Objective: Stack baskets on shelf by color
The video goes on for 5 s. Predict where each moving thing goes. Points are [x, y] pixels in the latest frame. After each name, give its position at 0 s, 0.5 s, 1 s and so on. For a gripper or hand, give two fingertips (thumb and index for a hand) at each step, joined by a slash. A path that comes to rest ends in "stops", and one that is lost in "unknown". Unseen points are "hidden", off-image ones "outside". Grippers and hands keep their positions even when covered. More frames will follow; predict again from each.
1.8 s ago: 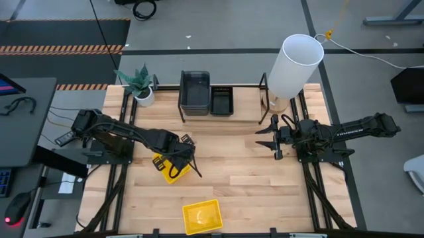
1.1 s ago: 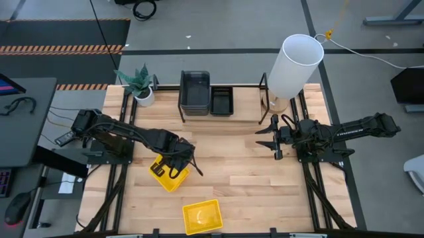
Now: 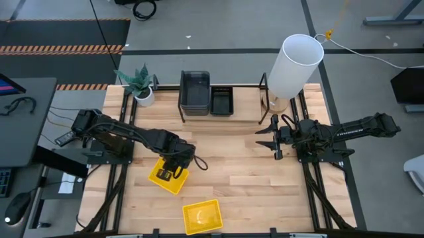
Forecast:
yellow plastic basket: [168, 175] [168, 175] [168, 175] [168, 175] [168, 175] [168, 175] [168, 175] [169, 177] [170, 181] [173, 183] [180, 181]
yellow plastic basket: [202, 217] [202, 217] [202, 217] [202, 217] [202, 217] [197, 213] [182, 196] [168, 180] [170, 183] [173, 184] [180, 181]
robot's left gripper: [178, 163]/[176, 168] [196, 185]/[195, 191] [200, 195]/[200, 201] [201, 201]/[201, 207] [197, 203]/[198, 207] [196, 204]/[196, 204] [180, 183]/[180, 183] [162, 160]/[162, 160] [172, 170]/[171, 170] [182, 169]/[179, 175] [199, 170]/[196, 177]

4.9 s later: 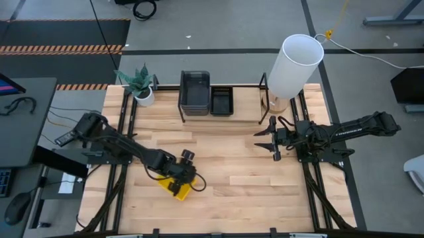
yellow plastic basket: [177, 182] [191, 177] [191, 176] [191, 176] [199, 173] [213, 169] stops
yellow plastic basket: [177, 182] [191, 177] [191, 176] [191, 176] [199, 173] [213, 169] stops
robot's left gripper: [193, 169]/[189, 177] [216, 152]/[215, 159] [189, 160]/[190, 168] [167, 177]/[168, 185] [173, 171]/[176, 178] [202, 149]/[204, 156] [206, 134]/[208, 141] [189, 126]/[191, 130] [172, 123]/[172, 123] [168, 127]/[168, 127] [167, 126]/[167, 126]
robot's right gripper: [254, 144]/[253, 136] [254, 144]/[253, 136] [254, 144]/[253, 135] [254, 144]/[253, 135] [254, 143]/[253, 134] [254, 142]/[254, 133] [256, 140]/[255, 133] [256, 139]/[254, 132] [243, 145]/[242, 139] [227, 164]/[227, 157] [215, 181]/[215, 173]

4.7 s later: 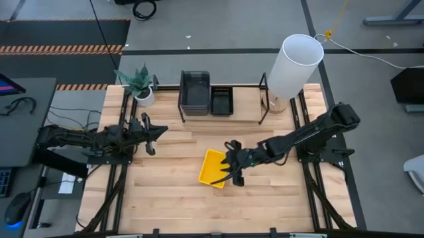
yellow plastic basket: [215, 169] [215, 169] [217, 167] [219, 166] [224, 162] [238, 151] [243, 127] [244, 112] [246, 99] stops
yellow plastic basket: [215, 168] [215, 168] [217, 167] [219, 165] [224, 162] [238, 150] [243, 127] [244, 111] [246, 99] stops
robot's left gripper: [168, 127]/[168, 127] [166, 128]/[166, 128] [160, 126]/[160, 126] [159, 130]/[159, 130] [163, 137]/[163, 138] stops
robot's right gripper: [221, 171]/[221, 164] [212, 186]/[212, 177] [207, 189]/[207, 178] [210, 186]/[211, 177] [223, 180]/[223, 179] [241, 170]/[241, 170] [240, 147]/[240, 147] [243, 121]/[243, 121] [244, 116]/[244, 116] [243, 121]/[243, 118] [244, 116]/[245, 112]

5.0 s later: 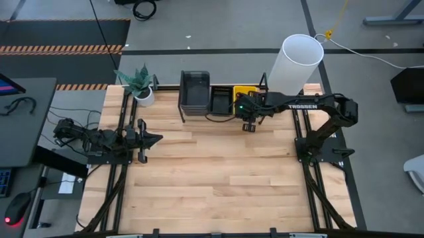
robot's right gripper: [244, 116]/[245, 112] [245, 116]/[246, 111] [247, 121]/[248, 116] [249, 134]/[249, 129] [255, 142]/[255, 138] [261, 145]/[260, 141] stops

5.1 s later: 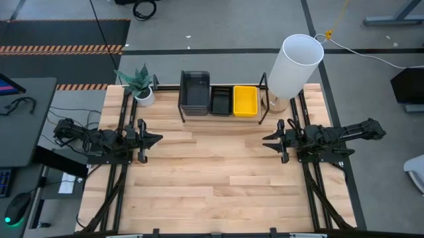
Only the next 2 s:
human hand: outside outside outside [0, 219]/[9, 206] [1, 211]/[14, 198]

